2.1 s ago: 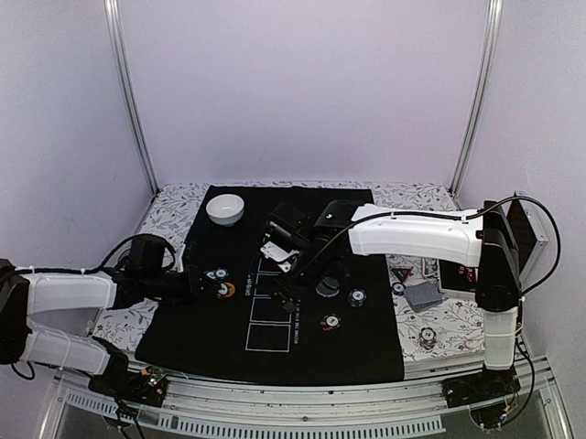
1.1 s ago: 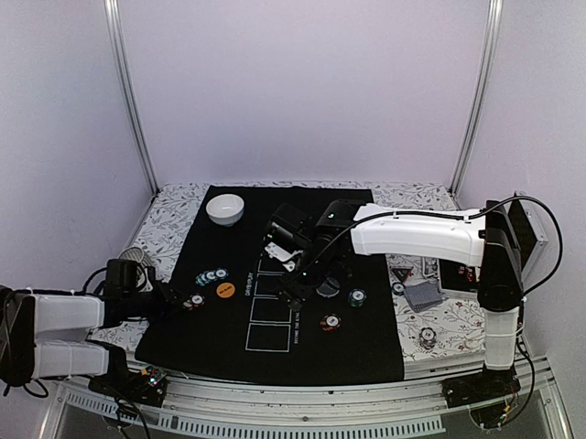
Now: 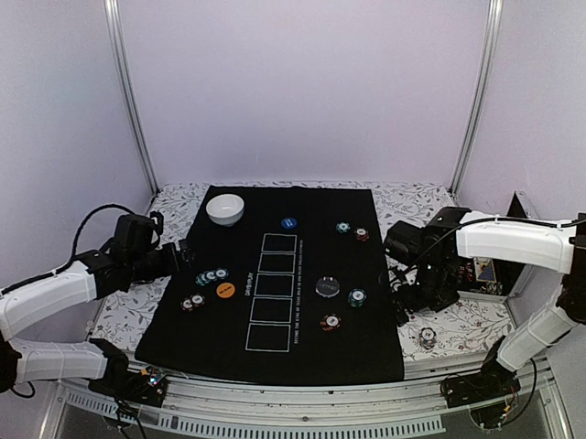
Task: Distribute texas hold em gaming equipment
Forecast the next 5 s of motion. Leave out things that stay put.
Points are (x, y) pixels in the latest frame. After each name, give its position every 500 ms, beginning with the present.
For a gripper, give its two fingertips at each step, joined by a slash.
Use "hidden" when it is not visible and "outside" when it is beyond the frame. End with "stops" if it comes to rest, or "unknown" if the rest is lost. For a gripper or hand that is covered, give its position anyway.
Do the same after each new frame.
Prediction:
black-and-white poker chip stack: (428, 336) (428, 336) (429, 335) (429, 329) (409, 304) (370, 317) (365, 320) stops
right gripper: (401, 325)/(436, 309) (415, 340)/(447, 331) (420, 339)/(441, 333) (421, 334)/(437, 328) (401, 309)/(418, 303) (363, 321)/(378, 313) (358, 323)/(377, 315) (376, 328)/(406, 319) (416, 341)/(451, 331) (418, 344)/(443, 336) (419, 344)/(441, 337)

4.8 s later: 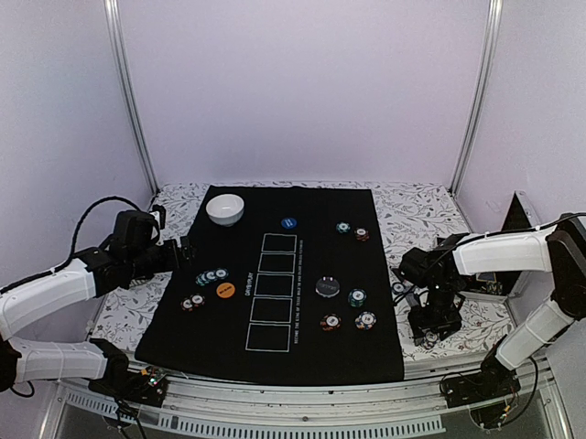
black-and-white poker chip stack: (428, 339) (428, 338) (425, 322) (354, 300) (280, 312) (287, 327) (289, 329) (289, 329) (289, 329) hidden hidden
left gripper: (196, 258)/(195, 249) (196, 258)/(195, 249) (196, 258)/(195, 249) (197, 258)/(196, 249) (204, 271)/(203, 262) (213, 282)/(212, 272) (213, 278)/(212, 268) (236, 297)/(241, 287) (275, 337)/(292, 326) (279, 343)/(299, 331) (277, 341)/(296, 330)
right gripper: (418, 345)/(442, 338) (421, 342)/(438, 336) (418, 326)/(436, 320) (346, 303)/(362, 296) (273, 315)/(288, 308) (277, 331)/(297, 321) (273, 330)/(303, 317) (304, 314)/(336, 303) (365, 288)/(391, 282) (378, 287)/(403, 280) (379, 290)/(404, 281)

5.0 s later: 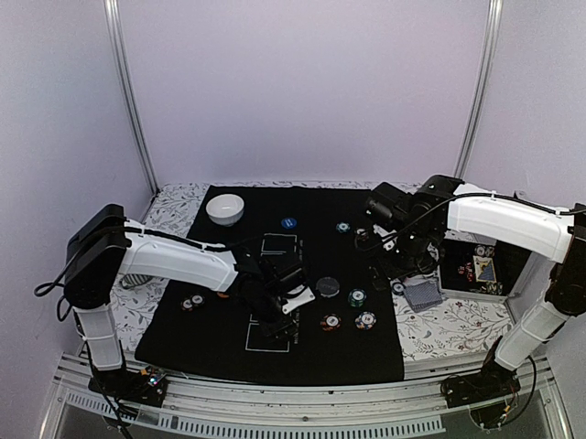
left gripper: (277, 341)/(296, 330) (280, 337)/(294, 330) (268, 328)/(280, 321) (222, 301)/(232, 293) (212, 308)/(224, 302) (211, 308)/(223, 303) (211, 310)/(223, 304) (211, 310)/(224, 303) (210, 305)/(226, 297) (215, 291)/(231, 283) (235, 279)/(251, 269)
right gripper: (379, 290)/(404, 281) (380, 291)/(404, 281) (380, 292)/(405, 282) (384, 292)/(408, 282) (402, 281)/(424, 273) (403, 281)/(427, 273) (403, 281)/(427, 273) (405, 280)/(431, 272) (414, 269)/(444, 267) (421, 247)/(456, 255) (424, 246)/(458, 267)

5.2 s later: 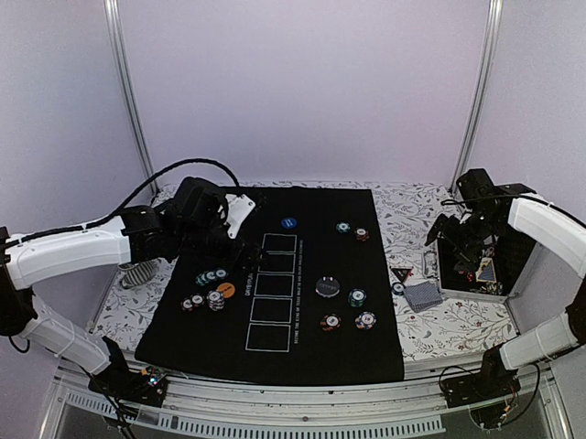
blue-backed deck of cards: (423, 296) (423, 296) (423, 296) (422, 295) (420, 295) (423, 297) (425, 298) (418, 289) (408, 276) (404, 273) (403, 275)
left gripper: (243, 273)/(259, 263) (236, 270)/(255, 260) (238, 273)/(256, 263) (239, 277)/(258, 266) (240, 279)/(260, 268) (240, 280)/(261, 269) (241, 282)/(262, 270) (286, 285)/(302, 273) (347, 290)/(358, 277) (380, 290)/(388, 278) (400, 288)/(403, 278)
right gripper: (426, 245)/(459, 272) (422, 277)/(449, 304) (417, 278)/(443, 304) (412, 278)/(437, 304) (408, 282)/(433, 309) (411, 287)/(433, 310) (414, 291)/(432, 310) (407, 281)/(426, 300) (397, 268)/(418, 286) (392, 265)/(413, 282) (389, 266)/(411, 283)

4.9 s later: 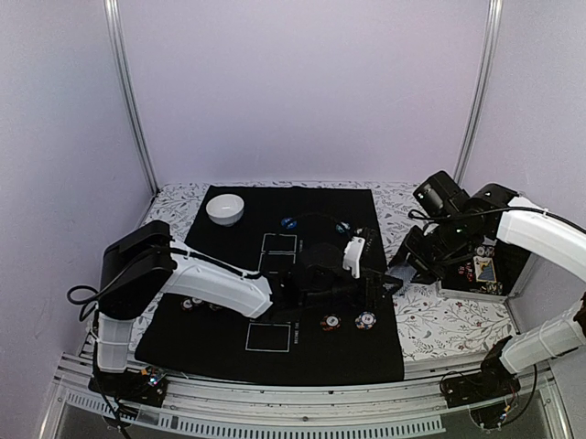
blue-backed deck of cards: (403, 275) (403, 276) (401, 277) (380, 264) (333, 237) (323, 248) (315, 257) (314, 254) (311, 225) (309, 226) (307, 236)
left gripper: (400, 289)/(403, 279) (401, 282)/(402, 275) (397, 278)/(398, 275) (377, 265)/(377, 261) (327, 241)/(327, 236) (319, 251)/(319, 245) (312, 259)/(310, 252) (310, 262)/(301, 240) (293, 265)/(275, 214) (277, 238)/(257, 203) (290, 239)/(280, 223)
right gripper: (389, 266)/(411, 283) (388, 267)/(410, 284) (387, 265)/(409, 285) (386, 240)/(398, 254) (387, 215)/(389, 196) (352, 236)/(354, 221) (322, 254)/(325, 242) (319, 253)/(322, 247) (317, 224)/(319, 219) (314, 225)/(316, 220) (311, 235)/(313, 230)

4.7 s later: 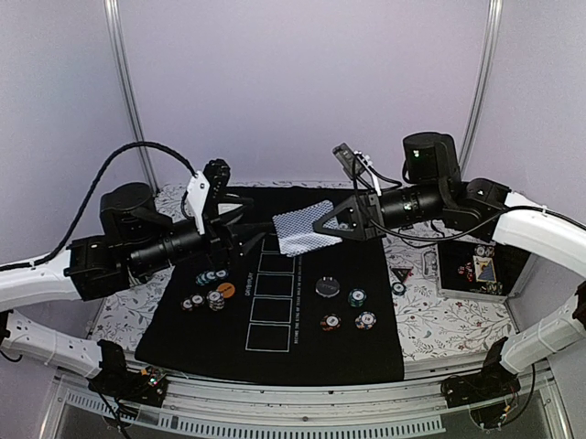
blue-backed deck of cards: (308, 229) (307, 240) (306, 249) (308, 255) (314, 259) (321, 264) (328, 268) (330, 268) (330, 267) (330, 265) (331, 262)
left gripper: (273, 227)/(254, 202) (299, 246)/(294, 234) (306, 257)/(301, 248) (310, 261)/(307, 256) (317, 265)/(314, 260) (323, 269)/(320, 264) (329, 272)/(327, 268) (331, 271)/(329, 267) (331, 271)/(329, 266) (328, 268)/(326, 263) (324, 264)/(322, 259)
right gripper: (312, 228)/(314, 223) (310, 239)/(312, 234) (310, 248)/(311, 243) (314, 254)/(316, 249) (316, 267)/(319, 245) (317, 280)/(321, 241) (319, 293)/(324, 237) (323, 292)/(325, 242) (324, 290)/(326, 243) (325, 287)/(327, 242) (327, 283)/(329, 241)

